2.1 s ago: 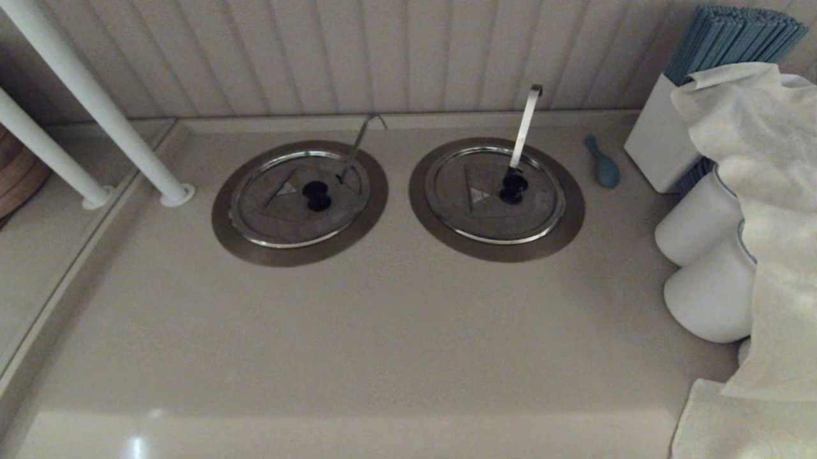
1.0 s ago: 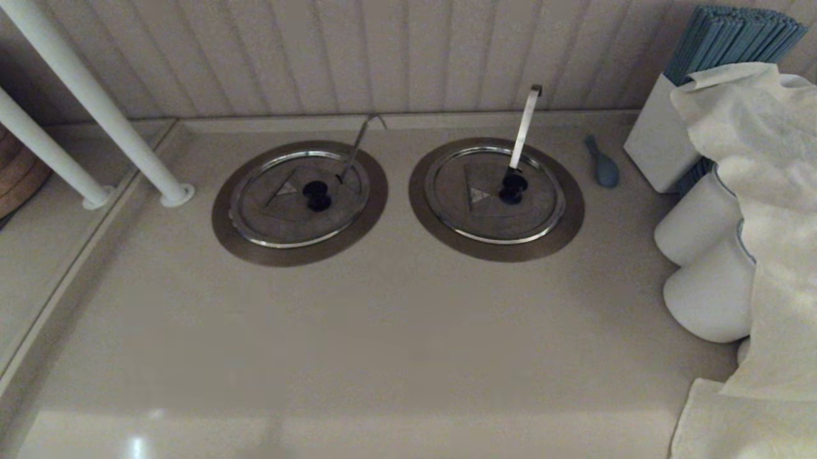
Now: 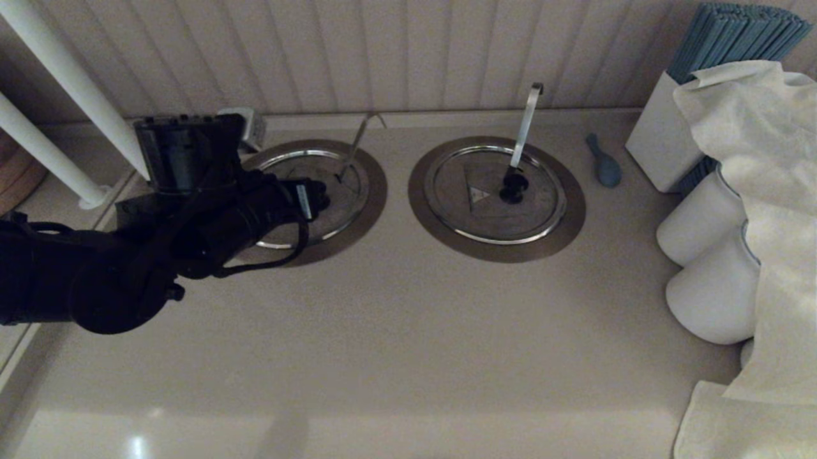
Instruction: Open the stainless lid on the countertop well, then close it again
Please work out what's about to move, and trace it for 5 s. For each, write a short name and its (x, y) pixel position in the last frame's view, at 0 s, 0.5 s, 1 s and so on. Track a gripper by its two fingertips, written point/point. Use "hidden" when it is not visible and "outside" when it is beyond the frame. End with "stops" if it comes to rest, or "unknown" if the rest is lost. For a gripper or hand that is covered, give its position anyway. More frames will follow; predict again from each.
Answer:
robot's left gripper: (305, 185)/(307, 185) (311, 197)/(313, 197) (321, 212)/(323, 212) (317, 210)/(319, 210) (316, 216)/(318, 216) (314, 212)/(315, 212) (309, 208)/(318, 208) (299, 214)/(337, 216) (304, 207)/(349, 208) stops

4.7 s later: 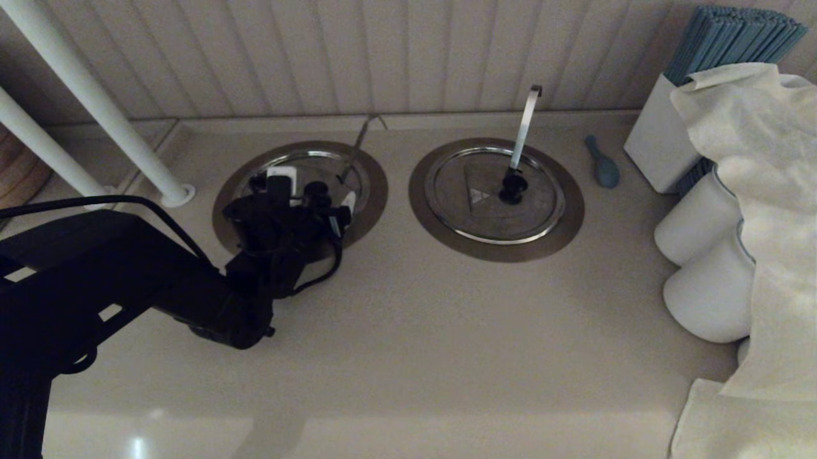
robot's left gripper: (304, 211)/(353, 211) (295, 209)/(346, 210) (285, 202)/(338, 203) (279, 195)/(333, 194) (275, 186)/(330, 185) (273, 180)/(329, 178) (281, 195)/(336, 197) (278, 195)/(334, 200) (293, 204)/(348, 207) (289, 210)/(343, 215) (275, 204)/(330, 207)

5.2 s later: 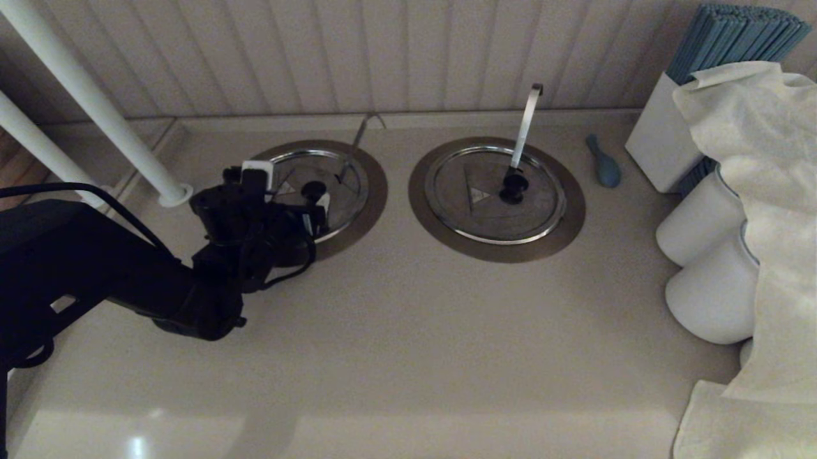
hinged stainless lid with black knob: (304, 193) (301, 190) (298, 187) (295, 184) (289, 181) (282, 176) (275, 173) (267, 169) (259, 168) (252, 170) (247, 175)
robot's left gripper: (271, 202)/(326, 205) (266, 196)/(322, 199) (260, 185)/(318, 187) (253, 179)/(312, 180) (241, 171)/(301, 171) (222, 161)/(285, 160) (202, 156)/(266, 153) (185, 152)/(250, 147) (158, 145)/(226, 140) (110, 114)/(187, 106) (125, 94)/(204, 87)

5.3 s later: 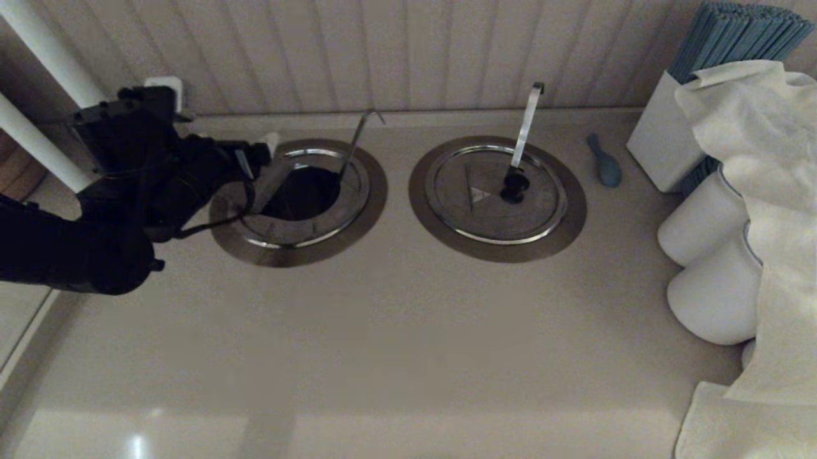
steel ladle with hooked handle: (354, 152) (353, 151) (352, 149) (351, 147) (351, 146) (351, 149) (351, 151) (351, 151) (350, 151) (343, 150) (326, 145)
robot's left gripper: (210, 137)/(275, 136) (282, 151)/(336, 149) (325, 169)/(374, 170) (324, 157)/(373, 159) (317, 163)/(366, 165) (300, 168)/(353, 171) (308, 167)/(360, 169) (309, 163)/(361, 164) (307, 156)/(359, 156) (307, 152)/(356, 150) (326, 146)/(333, 146)

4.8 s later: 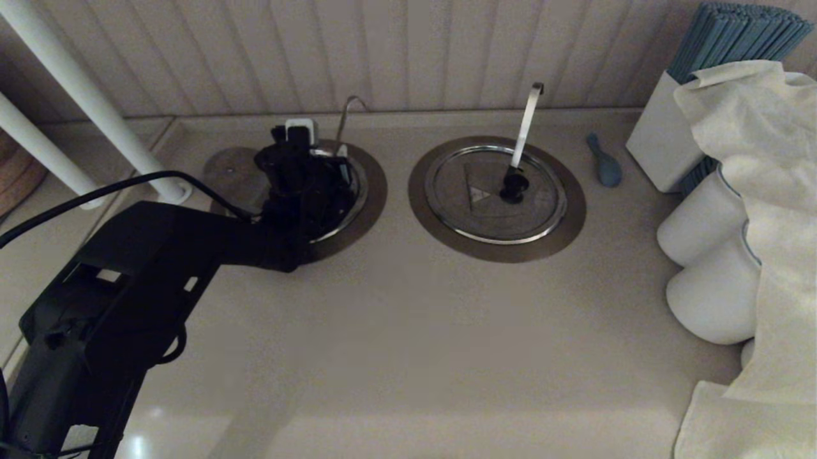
steel ladle with hooked handle: (337, 149) (311, 138) (297, 127) (284, 115) (275, 107) (275, 111) (276, 115) (265, 120) (288, 117) (267, 129) (267, 123)
robot's left gripper: (317, 151)/(345, 150) (321, 139)/(324, 139) (298, 127)/(301, 127) (283, 91)/(287, 91) (275, 78)/(279, 78) (291, 87)/(295, 87) (288, 107)/(291, 107) (269, 106)/(273, 106) (293, 104)/(297, 103) (284, 126)/(288, 125) (266, 106)/(270, 106)

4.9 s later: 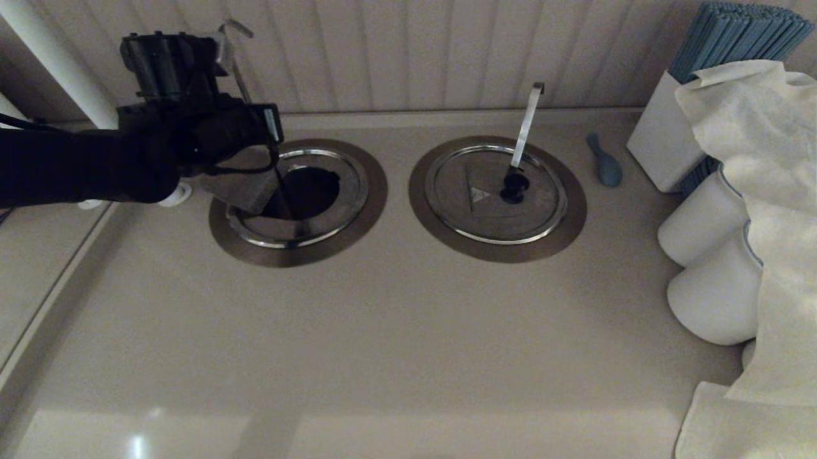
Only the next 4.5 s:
steel ladle with hooked handle: (259, 124) (285, 123) (266, 131) (268, 132) (270, 133) (274, 136) (280, 142) (308, 147) (341, 151) (345, 152)
robot's left gripper: (265, 115)/(269, 115) (296, 114)/(299, 113) (280, 128)/(283, 128) (266, 125)/(269, 124) (302, 127)/(305, 127) (279, 143)/(283, 143) (272, 137)/(275, 137) (291, 151)/(313, 150) (284, 143)/(328, 141) (220, 112)/(277, 102)

